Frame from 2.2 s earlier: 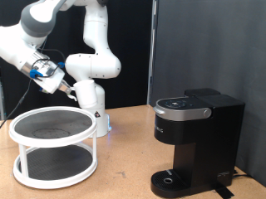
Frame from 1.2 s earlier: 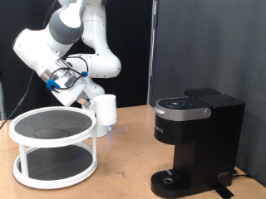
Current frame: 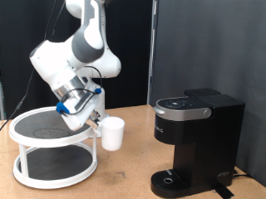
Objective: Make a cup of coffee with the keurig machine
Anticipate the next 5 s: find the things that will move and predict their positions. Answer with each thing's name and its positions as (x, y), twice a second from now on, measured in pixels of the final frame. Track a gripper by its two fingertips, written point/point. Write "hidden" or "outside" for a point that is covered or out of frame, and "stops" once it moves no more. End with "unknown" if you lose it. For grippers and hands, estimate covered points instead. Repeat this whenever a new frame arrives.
white mug: (112, 133) (119, 150) (133, 158) (152, 160) (166, 165) (169, 167) stops
gripper: (97, 125)/(97, 125) (104, 142)/(104, 142) (117, 150)/(117, 150) (137, 152)/(137, 152) (153, 156)/(153, 156) (156, 158)/(156, 158) (154, 157)/(154, 160) (144, 151)/(144, 162) (136, 146)/(136, 158) (145, 127)/(149, 138) (147, 108)/(154, 116)

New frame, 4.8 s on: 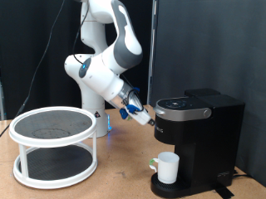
gripper: (147, 115)/(152, 124) (148, 100)/(154, 108) (151, 87)/(159, 93) (151, 68)/(160, 71) (148, 58)/(156, 59) (157, 57)/(167, 52) (156, 58)/(170, 57) (154, 66)/(168, 65) (159, 71)/(173, 72) (159, 82)/(174, 86) (166, 92)/(172, 94)

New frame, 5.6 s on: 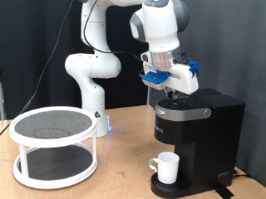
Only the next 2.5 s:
gripper: (173, 98)/(173, 98) (173, 103)/(173, 103) (174, 103)/(174, 103) (174, 103)/(174, 103) (172, 102)/(172, 102) (175, 103)/(175, 103)

